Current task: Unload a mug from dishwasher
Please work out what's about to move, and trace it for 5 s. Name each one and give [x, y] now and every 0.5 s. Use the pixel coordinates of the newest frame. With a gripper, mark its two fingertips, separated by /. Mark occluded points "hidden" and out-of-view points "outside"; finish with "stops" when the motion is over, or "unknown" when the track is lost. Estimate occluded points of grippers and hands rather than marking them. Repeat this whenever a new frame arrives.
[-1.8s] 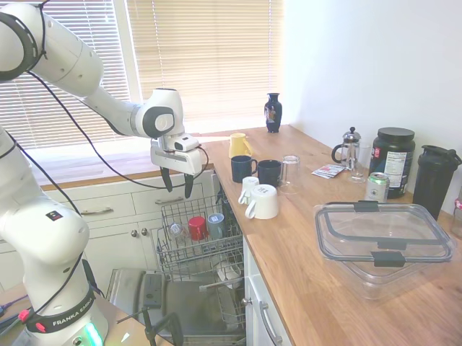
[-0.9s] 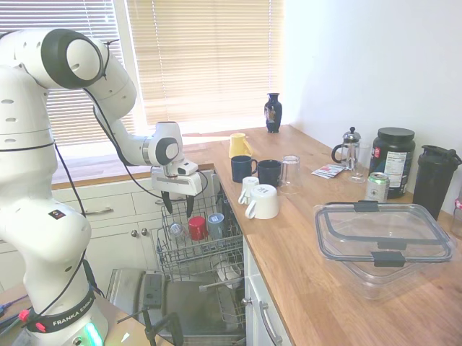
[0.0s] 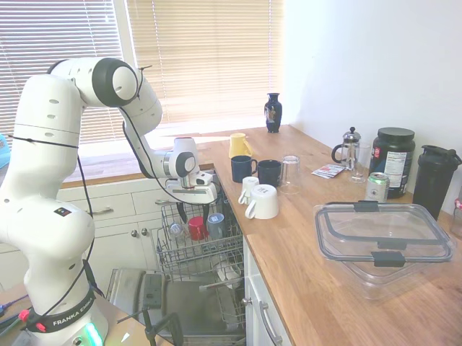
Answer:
gripper: [205, 222]/[187, 221] [203, 226]/[185, 225] [200, 228]/[182, 228] [199, 229]/[180, 229] [200, 233]/[182, 234] [201, 232]/[183, 232] [203, 233]/[185, 234] [203, 237]/[185, 237] [202, 235]/[186, 236] [200, 237]/[192, 237] [196, 237]/[195, 237]

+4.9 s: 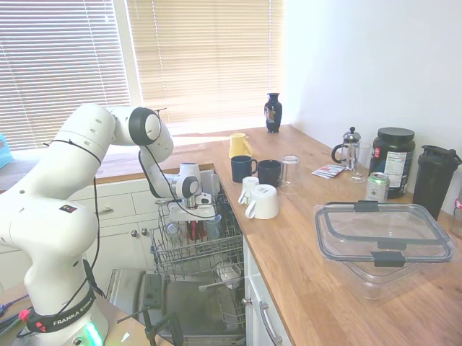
red mug: [196, 228] [195, 222] [194, 216] [193, 210] [195, 191] [199, 171] [208, 159] [217, 159] [224, 162] [228, 164] [231, 163]
gripper: [197, 237]/[194, 237] [197, 235]/[196, 235] [194, 227]/[193, 227] [194, 218]/[193, 218] [196, 199]/[195, 199] [198, 176]/[197, 176] [208, 166]/[207, 166] [217, 167]/[216, 167] [223, 170]/[221, 170] [229, 172]/[228, 172] [229, 170]/[228, 170]

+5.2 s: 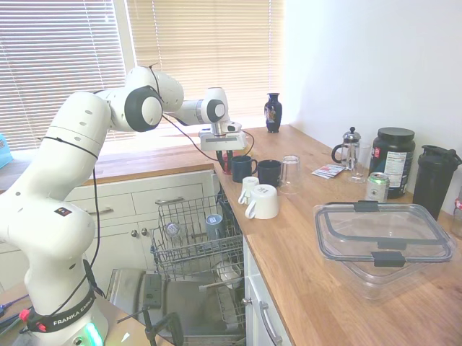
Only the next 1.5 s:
gripper: [229, 169]/[227, 169] [233, 162]/[224, 162] [229, 138]/[212, 139] [211, 135]/[195, 136]

